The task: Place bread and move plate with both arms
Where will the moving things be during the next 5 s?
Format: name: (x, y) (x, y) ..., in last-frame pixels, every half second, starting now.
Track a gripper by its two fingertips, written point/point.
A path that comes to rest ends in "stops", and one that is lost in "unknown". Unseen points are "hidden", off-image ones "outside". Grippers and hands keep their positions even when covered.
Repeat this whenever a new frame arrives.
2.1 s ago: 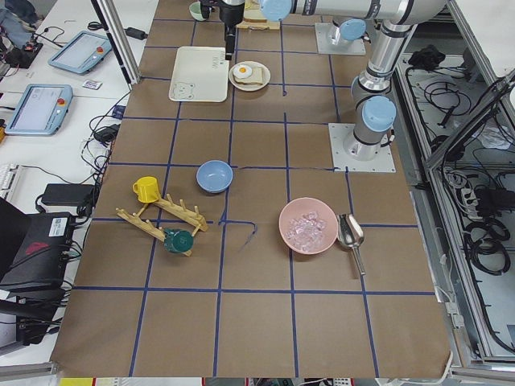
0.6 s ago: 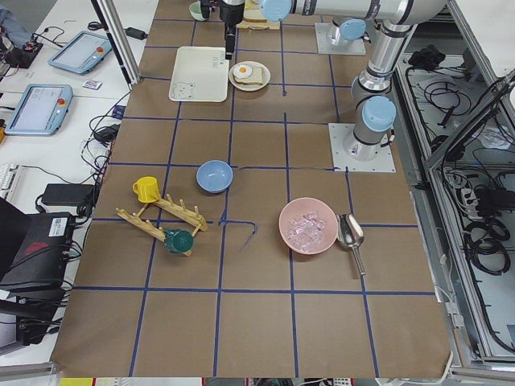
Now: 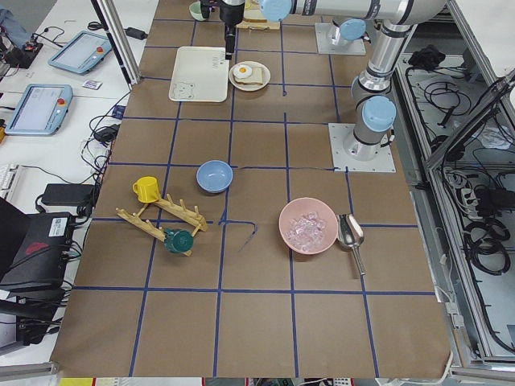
robot's right gripper: outside outside outside outside outside (245, 7)/outside (245, 16)/(248, 10) (245, 19)/(248, 13) stops

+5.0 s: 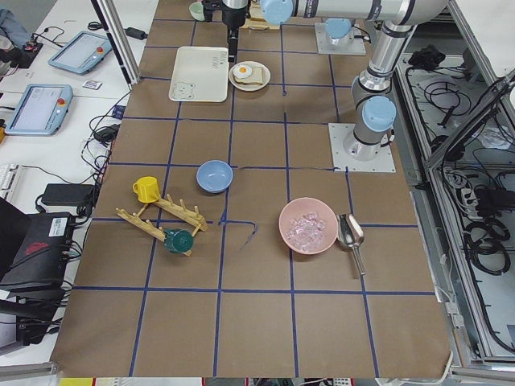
plain bread slice: (254, 12) (254, 9) (254, 5) (252, 5) (250, 14) (250, 32) (250, 51) (250, 58) (251, 63) (249, 66) (247, 69)
robot's right gripper: (248, 17)/(249, 16) (248, 12)/(248, 11) outside outside (238, 6)/(238, 6) (237, 28)/(237, 28) (239, 45)/(239, 45) (240, 54)/(240, 54) (241, 58)/(242, 57) (236, 62)/(237, 62) (235, 66)/(235, 65)

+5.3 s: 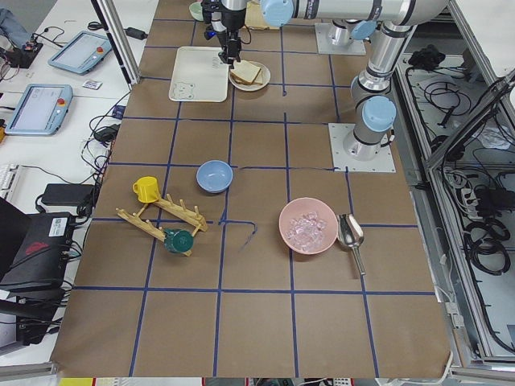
plain bread slice: (245, 72) (245, 72) (245, 72) (245, 72) (245, 72) (245, 72) (245, 72) (244, 71) (241, 69) (238, 68) (236, 65)
round cream plate: (249, 76) (249, 76) (249, 76) (249, 76) (249, 76) (249, 76) (249, 76) (247, 75) (245, 73) (242, 71) (240, 69)
bread slice with fried egg: (248, 75) (248, 75) (248, 75) (248, 75) (248, 75) (248, 75) (247, 75) (246, 74) (243, 73) (241, 71) (238, 69)
robot's left gripper: (231, 65)/(230, 48) (231, 65)/(231, 49) (234, 74)/(231, 57) (240, 85)/(237, 69) (247, 94)/(243, 79) (251, 100)/(248, 88) (251, 99)/(249, 89) (249, 93)/(249, 90) (247, 90)/(247, 89) (245, 88)/(245, 86) (243, 85)/(243, 84)
robot's right gripper: (234, 69)/(239, 63) (229, 58)/(238, 48) (224, 25)/(230, 15) (234, 7)/outside (236, 1)/outside outside outside outside stops

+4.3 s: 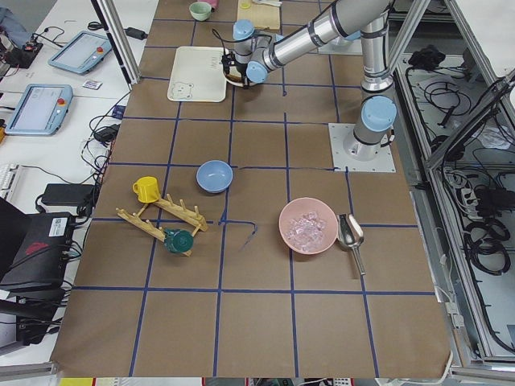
plain bread slice: (239, 68) (237, 66) (236, 65) (236, 66) (235, 65) (223, 64) (207, 62) (196, 63) (189, 67) stops
round cream plate: (243, 72) (241, 69) (240, 69) (240, 69) (239, 69) (227, 67) (212, 65) (201, 67) (195, 70) stops
bread slice with fried egg: (241, 72) (239, 69) (238, 69) (238, 69) (238, 69) (225, 67) (210, 65) (199, 67) (193, 70) stops
robot's left gripper: (246, 89)/(245, 87) (243, 86)/(243, 84) (243, 84)/(243, 83) (243, 85)/(243, 83) (243, 84)/(242, 82) (238, 81)/(238, 79) (219, 77)/(219, 75) (198, 81)/(198, 79) (200, 85)/(200, 84) (199, 83)/(196, 75) (199, 71)/(195, 53)

